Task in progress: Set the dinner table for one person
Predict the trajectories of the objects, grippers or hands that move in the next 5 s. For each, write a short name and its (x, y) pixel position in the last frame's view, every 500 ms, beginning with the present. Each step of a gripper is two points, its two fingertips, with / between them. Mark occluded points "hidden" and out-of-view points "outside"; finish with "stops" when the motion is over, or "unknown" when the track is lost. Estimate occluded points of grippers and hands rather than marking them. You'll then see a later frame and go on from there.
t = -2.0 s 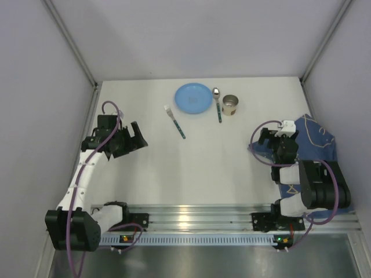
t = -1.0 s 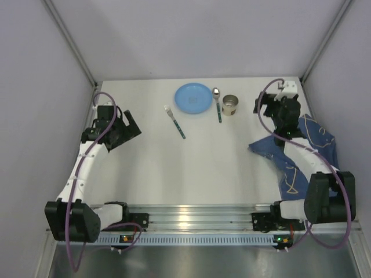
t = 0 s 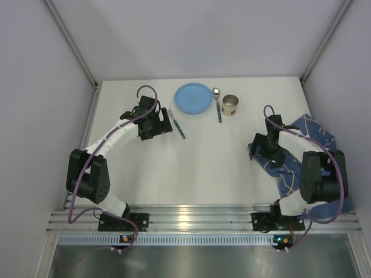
blue cloth placemat: (303, 166) (294, 166) (274, 160) (228, 164) (210, 163) stops
fork with green handle: (174, 122) (174, 122) (174, 122) (174, 122) hidden (174, 122) (174, 122) (175, 122) (174, 118) (160, 93) (161, 129)
robot's left gripper: (153, 137)/(171, 131) (150, 138)/(168, 132) (144, 137)/(163, 132) (139, 137)/(158, 132) (135, 140)/(155, 135) (147, 120)/(166, 115) (162, 114)/(178, 111) (167, 120)/(176, 118) (173, 113)/(174, 113) (157, 78)/(157, 78) (161, 122)/(162, 122)
robot's right gripper: (252, 159)/(271, 166) (254, 161)/(255, 161) (220, 159)/(220, 159) (169, 153)/(169, 153) (146, 128)/(158, 138) (180, 133)/(194, 141) (204, 152)/(220, 159) (213, 153)/(228, 161) (216, 151)/(231, 160) (216, 154)/(231, 162) (213, 138)/(229, 145)

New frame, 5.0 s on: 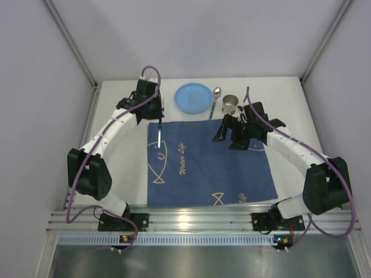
fork with green handle: (160, 126) (166, 163) (169, 166) stops
metal cup: (230, 105) (230, 105) (230, 105) (231, 104) (235, 97) (244, 114) (246, 126) stops
robot's left gripper: (160, 115)/(161, 115) (167, 155)/(167, 155) (154, 151)/(173, 147) (154, 137)/(173, 135) (152, 136)/(171, 134) (153, 125)/(172, 121) (147, 118)/(164, 111) (147, 94)/(163, 87) (161, 105)/(175, 98) (172, 104)/(186, 98) (182, 103)/(182, 103)
robot's right gripper: (214, 140)/(229, 147) (217, 133)/(233, 140) (226, 107)/(242, 115) (233, 98)/(246, 105) (240, 103)/(241, 103) (255, 116)/(256, 116) (251, 130)/(256, 133) (250, 118)/(269, 126) (258, 112)/(277, 121) (259, 123)/(278, 132) (263, 129)/(283, 138)

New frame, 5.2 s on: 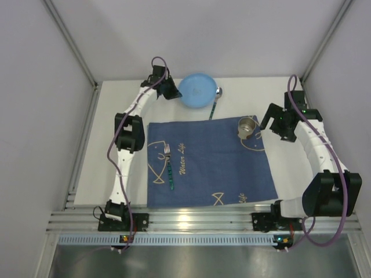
light blue plate: (198, 90) (210, 102) (221, 132) (213, 144) (204, 156) (200, 162) stops
spoon with green handle: (216, 103) (216, 103) (216, 103) (216, 103) (216, 103) (216, 103) (215, 103) (213, 103) (215, 99) (222, 101) (233, 129)
robot's left gripper: (180, 95)/(180, 95) (192, 98)/(192, 98) (200, 130)/(200, 130) (195, 141)/(195, 141) (181, 157)/(183, 157) (168, 161)/(187, 160) (161, 158)/(180, 156) (147, 156)/(166, 152) (146, 156)/(164, 153) (147, 148)/(166, 144) (147, 145)/(166, 140)
robot's right gripper: (262, 129)/(282, 138) (255, 121)/(274, 130) (252, 128)/(271, 137) (255, 129)/(275, 138) (255, 126)/(274, 135) (211, 88)/(229, 94) (207, 99)/(221, 103) (210, 107)/(214, 107) (213, 106)/(214, 106) (221, 82)/(222, 82) (236, 148)/(237, 148)

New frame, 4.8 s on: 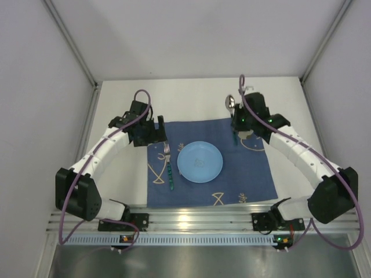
spoon with green handle: (232, 119) (235, 149) (235, 159) stops
robot's left gripper: (148, 144)/(166, 141) (144, 151)/(164, 146) (140, 155)/(160, 149) (132, 144)/(153, 140) (121, 153)/(141, 151) (123, 136)/(142, 135) stops
robot's right gripper: (233, 124)/(234, 124) (235, 154)/(237, 154) (233, 161)/(240, 161) (235, 151)/(255, 152) (250, 148)/(270, 149) (250, 145)/(272, 147) (239, 135)/(261, 135) (242, 151)/(263, 147) (255, 141)/(275, 142) (258, 130)/(278, 130) (259, 127)/(279, 127)

